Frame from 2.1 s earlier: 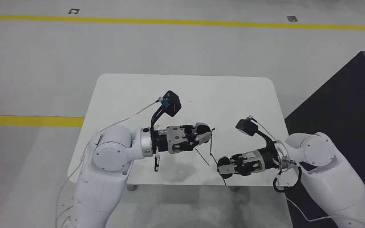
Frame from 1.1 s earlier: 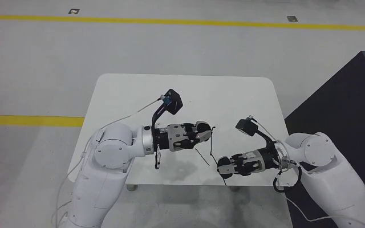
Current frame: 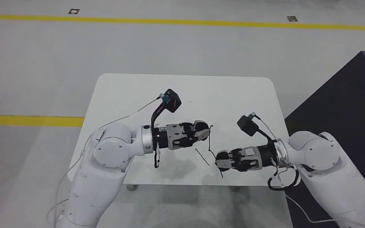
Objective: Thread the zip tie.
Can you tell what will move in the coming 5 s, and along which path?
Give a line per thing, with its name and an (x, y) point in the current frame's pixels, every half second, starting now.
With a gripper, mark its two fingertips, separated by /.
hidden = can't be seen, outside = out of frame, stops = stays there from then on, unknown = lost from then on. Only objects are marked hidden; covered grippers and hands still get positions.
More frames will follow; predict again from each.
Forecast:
black zip tie: (210, 137) (208, 133) (208, 131) (205, 131) (207, 133) (209, 135) (210, 137) (208, 134) (209, 136) (211, 138) (213, 137)
black zip tie: (218, 163) (218, 160) (218, 157) (218, 157) (218, 156) (219, 156) (219, 155) (220, 154) (220, 153) (220, 151) (221, 149)
robot's left gripper: (210, 131)/(211, 132) (209, 127)/(209, 127) (207, 124)/(208, 124) (204, 124)/(205, 124) (206, 126)/(206, 127) (210, 130)/(210, 130) (210, 134)/(210, 134) (207, 129)/(208, 129) (211, 133)/(211, 133) (209, 135)/(209, 135) (214, 137)/(214, 137)
robot's right gripper: (214, 165)/(214, 164) (215, 162)/(215, 161) (214, 160)/(214, 160) (215, 159)/(215, 159) (217, 155)/(217, 155) (216, 157)/(216, 157) (216, 156)/(216, 155) (217, 155)/(217, 155) (217, 154)/(217, 154) stops

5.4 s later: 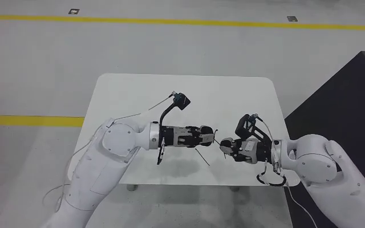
black zip tie: (214, 136) (212, 134) (210, 132) (209, 132) (209, 132) (208, 132) (209, 128) (209, 127) (209, 126) (207, 126) (205, 126)
black zip tie: (221, 148) (221, 146) (220, 145) (220, 145) (220, 145) (219, 149) (217, 144) (217, 142) (216, 140) (216, 139) (215, 138)
robot's left gripper: (215, 137)/(215, 137) (211, 127)/(212, 127) (209, 127)/(209, 127) (209, 127)/(209, 127) (209, 127)/(209, 127) (209, 127)/(209, 127) (209, 127)/(209, 127) (209, 127)/(209, 127) (209, 127)/(209, 127) (209, 126)/(210, 126) (202, 120)/(202, 120)
robot's right gripper: (218, 148)/(218, 148) (215, 149)/(215, 149) (217, 145)/(217, 145) (217, 145)/(217, 145) (217, 145)/(217, 145) (216, 150)/(216, 150) (214, 145)/(214, 145) (211, 144)/(211, 143) (214, 140)/(214, 140) (210, 140)/(210, 140) (211, 138)/(211, 138)

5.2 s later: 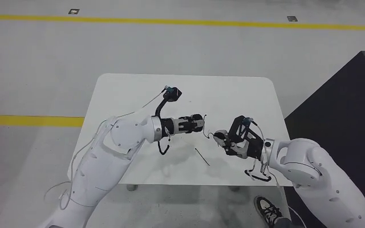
black zip tie: (204, 127) (204, 126) (204, 125) (212, 127) (210, 126) (207, 116) (212, 114) (221, 101) (224, 93) (228, 84) (228, 84)
black zip tie: (214, 137) (214, 138) (214, 138) (215, 139) (214, 139) (213, 137) (215, 136) (220, 133) (225, 128) (232, 118) (232, 118)
robot's left gripper: (204, 123)/(205, 123) (207, 121)/(208, 121) (204, 120)/(204, 120) (212, 128)/(212, 128) (210, 126)/(211, 126) (206, 120)/(209, 120) (196, 108)/(198, 108) (187, 105)/(196, 105) (186, 102)/(186, 101) (191, 106)/(191, 107) (185, 95)/(204, 118)
robot's right gripper: (212, 138)/(212, 138) (211, 139)/(211, 139) (211, 140)/(212, 140) (211, 140)/(211, 140) (211, 140)/(211, 140) (211, 140)/(211, 140) (213, 137)/(213, 137) (218, 134)/(218, 134) (229, 126)/(228, 126) (230, 118)/(229, 118) (230, 118)/(229, 118)

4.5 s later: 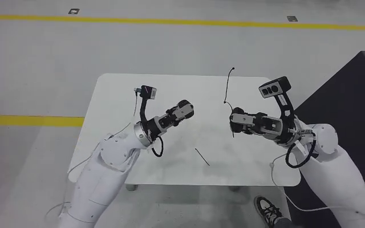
robot's left gripper: (191, 106)/(191, 107) (185, 95)/(204, 118) (194, 95)/(215, 119) (208, 93)/(229, 113) (214, 95)/(227, 107) (218, 96)/(229, 105) (222, 99)/(226, 103) (223, 100)/(227, 105) (224, 100)/(227, 104) (226, 102)/(226, 102) (226, 103)/(227, 103)

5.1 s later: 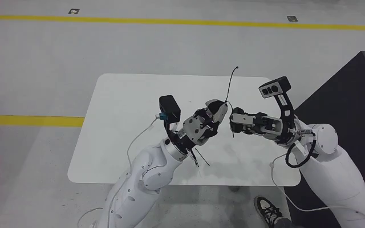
black zip tie: (230, 83) (231, 82) (232, 83) (235, 82) (233, 85) (228, 90) (224, 94) (220, 100) (219, 103) (217, 105) (215, 107)
black zip tie: (232, 117) (232, 117) (232, 117) (232, 117) (229, 119) (226, 123) (223, 126) (221, 130) (220, 131) stops
robot's left gripper: (226, 103)/(227, 104) (226, 102)/(230, 106) (224, 99)/(228, 103) (226, 101)/(226, 101) (224, 100)/(226, 102) (191, 85)/(203, 94) (181, 84)/(208, 106) (182, 87)/(208, 107) (197, 99)/(217, 117) (211, 109)/(220, 116) (214, 111)/(218, 114)
robot's right gripper: (230, 118)/(229, 118) (230, 118)/(229, 118) (230, 118)/(229, 118) (230, 118)/(229, 118) (230, 118)/(229, 118) (229, 118)/(229, 118) (219, 129)/(219, 129) (217, 132)/(217, 131) (217, 135)/(217, 135) stops

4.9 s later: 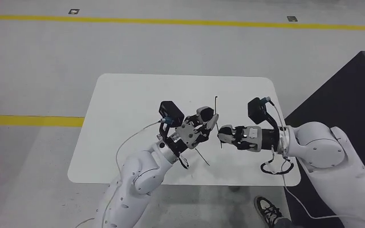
black zip tie: (216, 107) (215, 109) (214, 111) (214, 110) (216, 112) (216, 113) (217, 114) (218, 116) (217, 113) (214, 114) (214, 115)
robot's left gripper: (213, 110)/(219, 115) (209, 106)/(223, 119) (217, 110)/(219, 112) (214, 109)/(220, 115) (217, 113)/(217, 114) (217, 115)/(218, 116) (216, 114)/(217, 114) (211, 109)/(218, 115) (204, 105)/(214, 114) (214, 110)/(218, 114) (210, 107)/(222, 120)

